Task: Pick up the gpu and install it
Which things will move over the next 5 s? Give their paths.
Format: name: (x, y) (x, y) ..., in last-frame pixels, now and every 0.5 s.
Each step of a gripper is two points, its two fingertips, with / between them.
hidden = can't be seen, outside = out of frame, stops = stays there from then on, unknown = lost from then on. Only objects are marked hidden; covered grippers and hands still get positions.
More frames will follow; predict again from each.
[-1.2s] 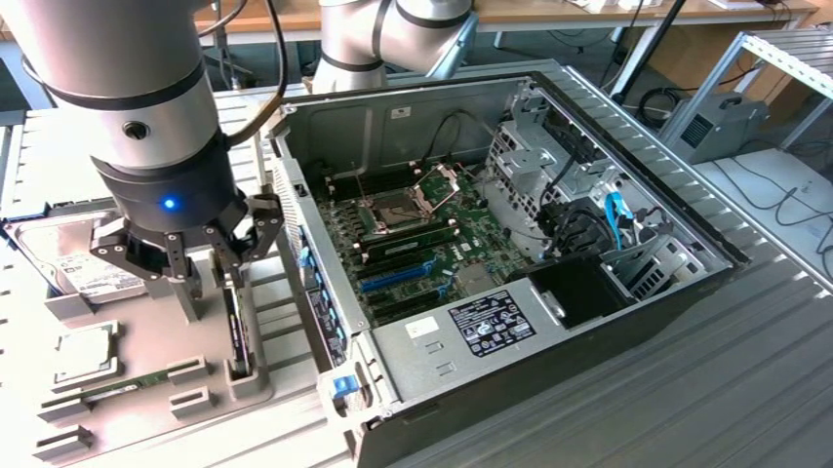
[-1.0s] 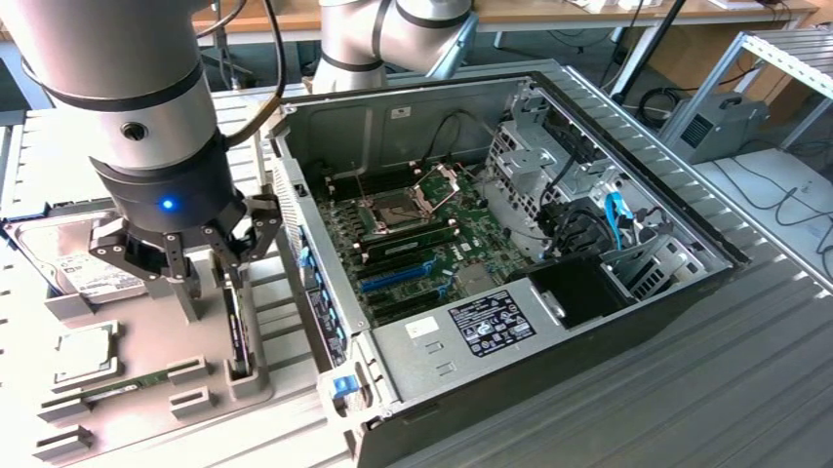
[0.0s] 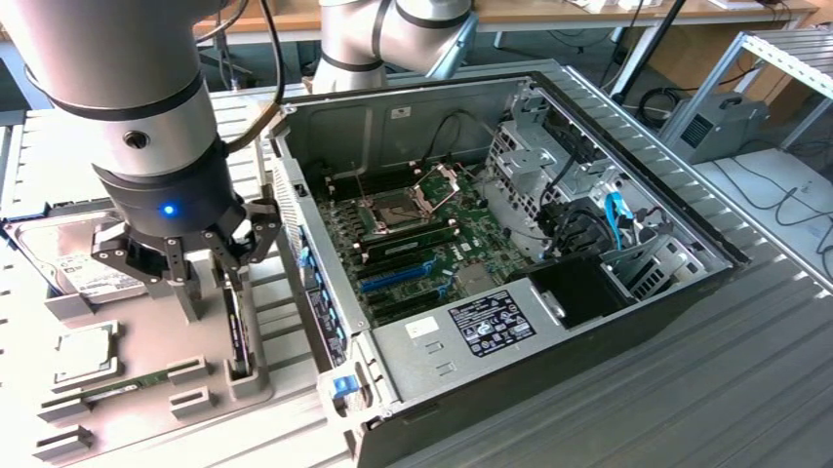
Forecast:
gripper: (237, 285)/(201, 293) (238, 286)/(202, 294) (239, 286)/(203, 294) (239, 287)/(203, 295) (239, 287)/(204, 295) (239, 288)/(204, 296) (240, 289)/(204, 297) (240, 290)/(205, 298) (242, 294)/(208, 302) (249, 297)/(215, 305) (251, 301)/(218, 309)

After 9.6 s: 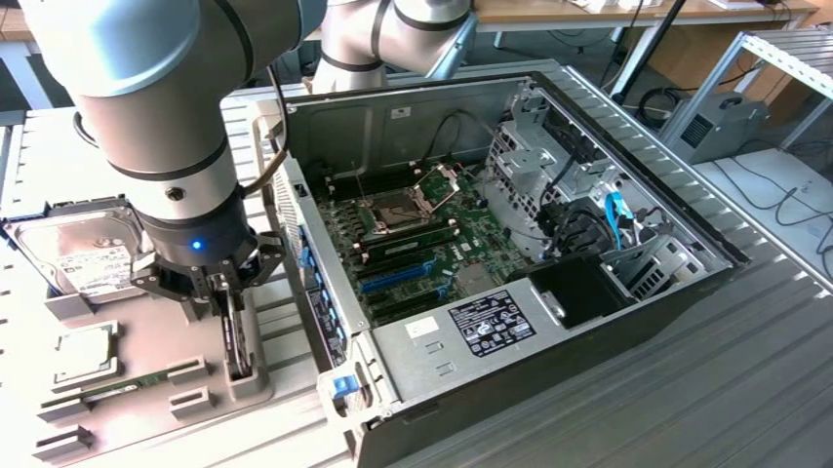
graphics card: (233, 316) (233, 316) (233, 315) (233, 315) (233, 315) (233, 315) (232, 314) (231, 312) (230, 308) (229, 303) (228, 299)
gripper: (242, 304)/(226, 307) (242, 304)/(226, 307) (242, 302)/(225, 306) (241, 302)/(225, 306) (241, 302)/(225, 305) (241, 301)/(225, 305) (241, 301)/(225, 305) (241, 300)/(225, 304) (239, 295)/(223, 298) (237, 287)/(220, 291) (236, 283)/(218, 287)

